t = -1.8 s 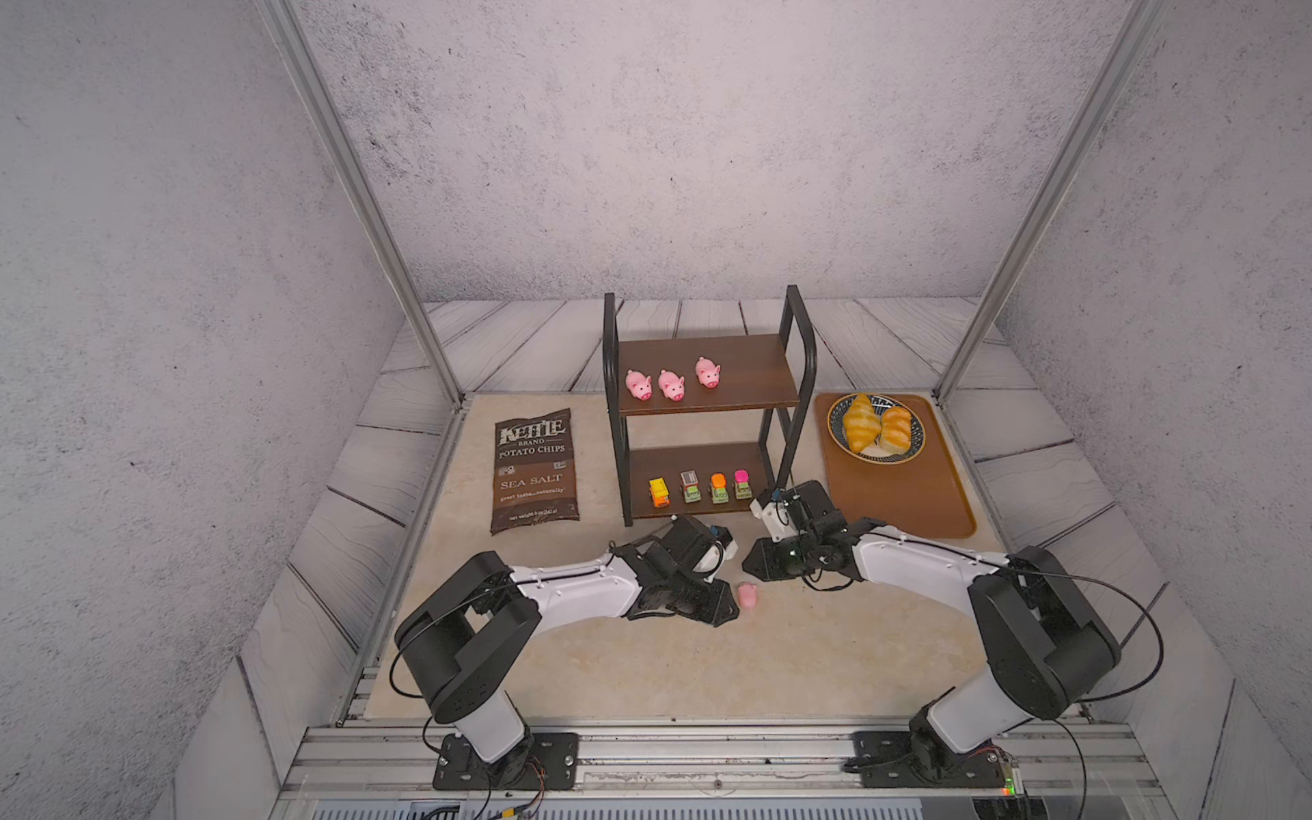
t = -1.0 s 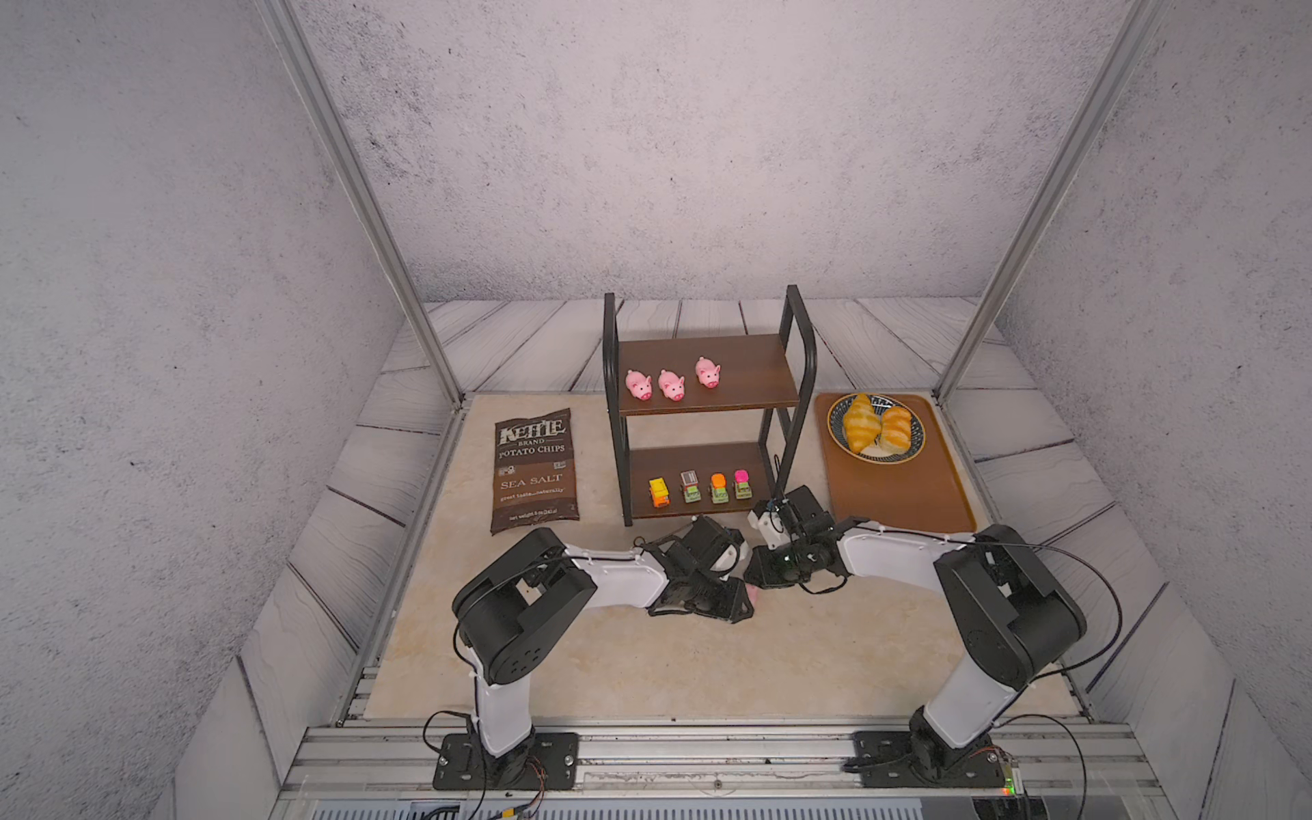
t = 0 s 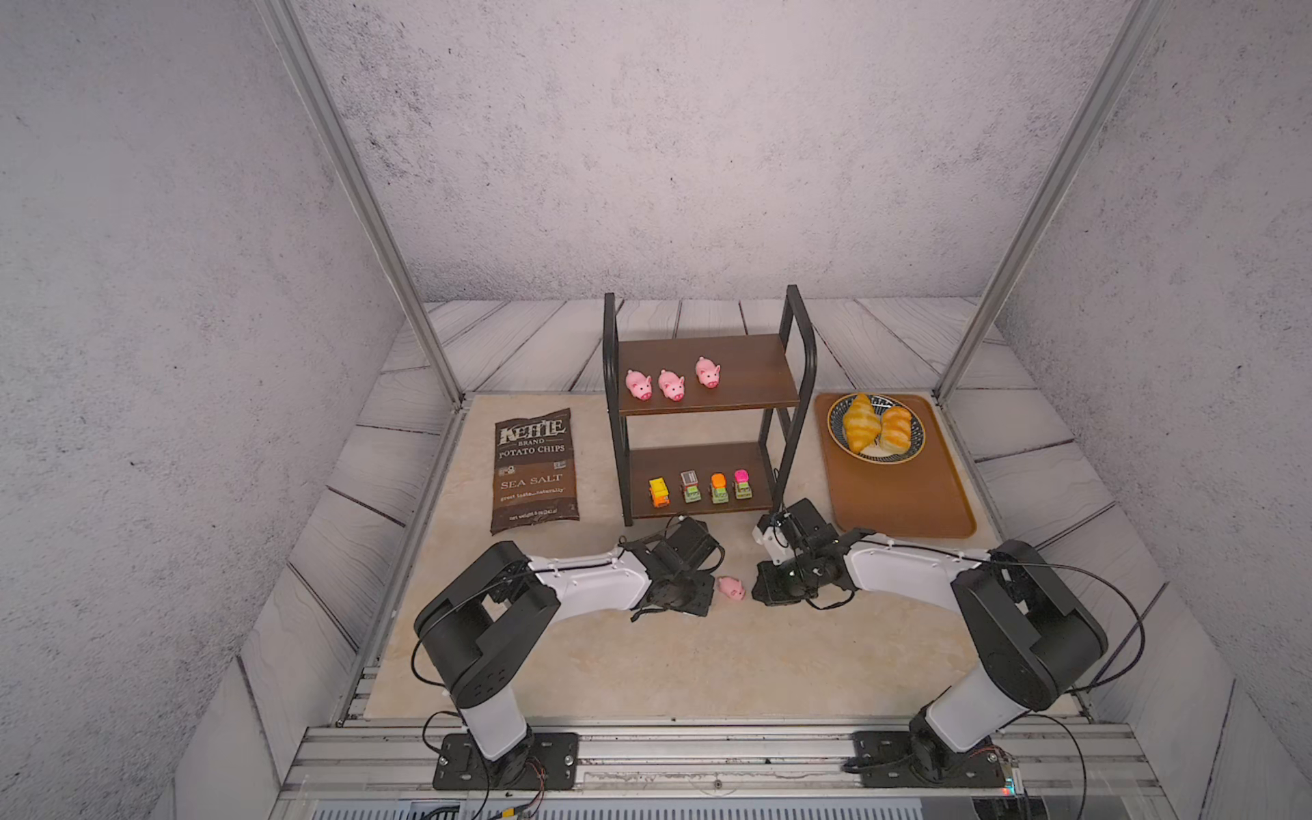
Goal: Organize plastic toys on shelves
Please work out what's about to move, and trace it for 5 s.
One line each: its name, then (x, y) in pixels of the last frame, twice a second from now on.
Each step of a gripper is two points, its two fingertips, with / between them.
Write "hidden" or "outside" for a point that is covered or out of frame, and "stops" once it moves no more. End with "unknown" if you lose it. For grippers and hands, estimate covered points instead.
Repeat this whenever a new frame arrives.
pink toy pig: (732, 588) (733, 588) (733, 587) (731, 586) (730, 584) (731, 585) (731, 586) (735, 570) (742, 493) (752, 402) (748, 379)
robot's left gripper: (693, 596)/(705, 599) (709, 596)/(717, 597) (711, 588)/(720, 590) (704, 595)/(713, 597) (707, 595)/(715, 597) (711, 590)/(720, 591) (714, 588)/(722, 590) (687, 580)/(707, 583) (637, 566)/(666, 571) (626, 568)/(655, 573) (625, 568)/(654, 573)
robot's right gripper: (754, 595)/(759, 595) (744, 581)/(748, 581) (740, 585)/(745, 584) (753, 589)/(768, 588) (736, 585)/(755, 585) (731, 586)/(746, 587) (730, 588)/(737, 589) (739, 575)/(741, 575) (744, 497)/(746, 496) (755, 404)/(758, 404) (750, 383)/(753, 383)

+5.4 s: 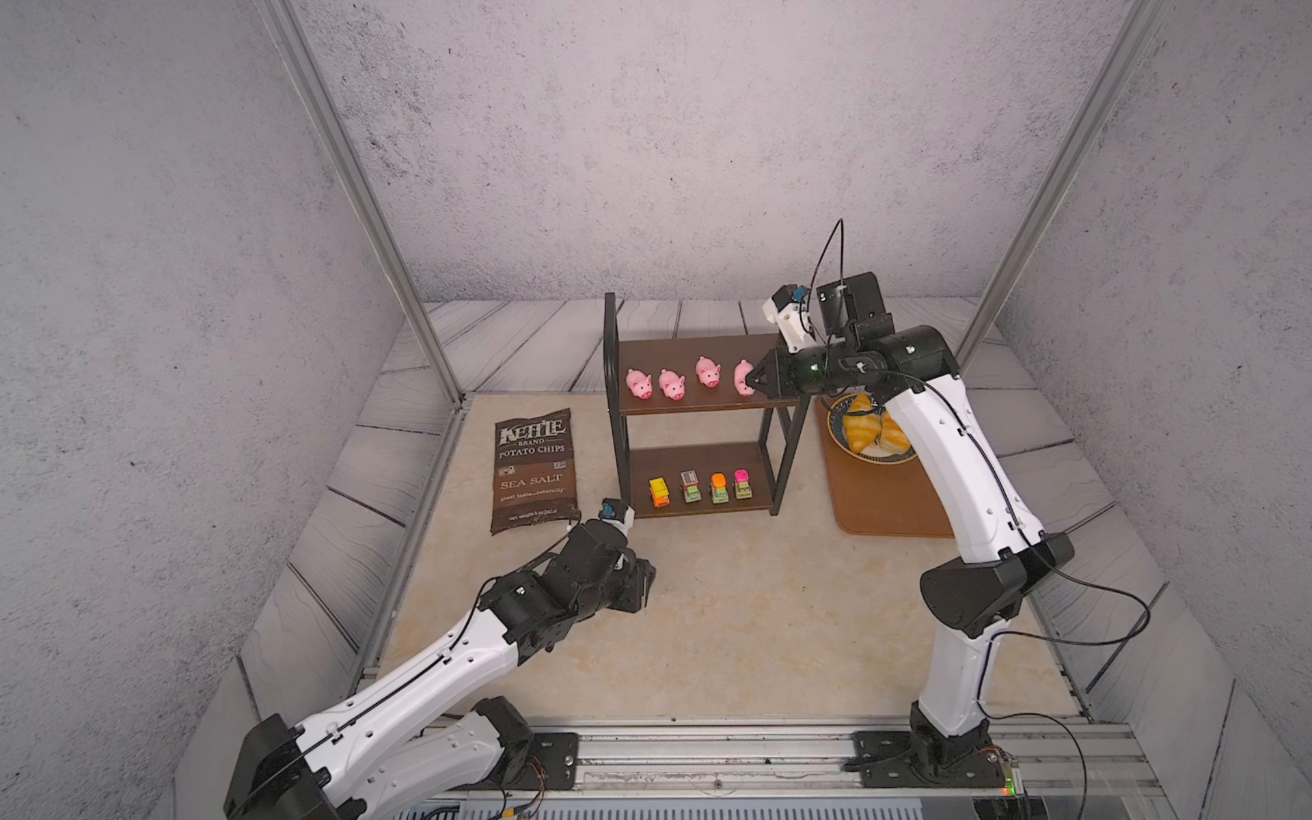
robot's left gripper: (624, 568)/(653, 572) (623, 567)/(651, 571) (623, 568)/(652, 572) (623, 567)/(652, 571) (603, 558)/(635, 561) (557, 528)/(598, 526) (491, 534)/(549, 524) (469, 525)/(523, 513) (488, 508)/(540, 501) (503, 504)/(552, 501) (503, 503)/(553, 500)
robot's right gripper: (748, 380)/(750, 380) (745, 382)/(748, 381) (743, 378)/(756, 377) (740, 372)/(760, 371) (728, 377)/(749, 372) (759, 404)/(784, 393) (818, 489)/(870, 482) (883, 516)/(939, 526) (880, 505)/(934, 517) (870, 500)/(923, 510) (870, 494)/(923, 503)

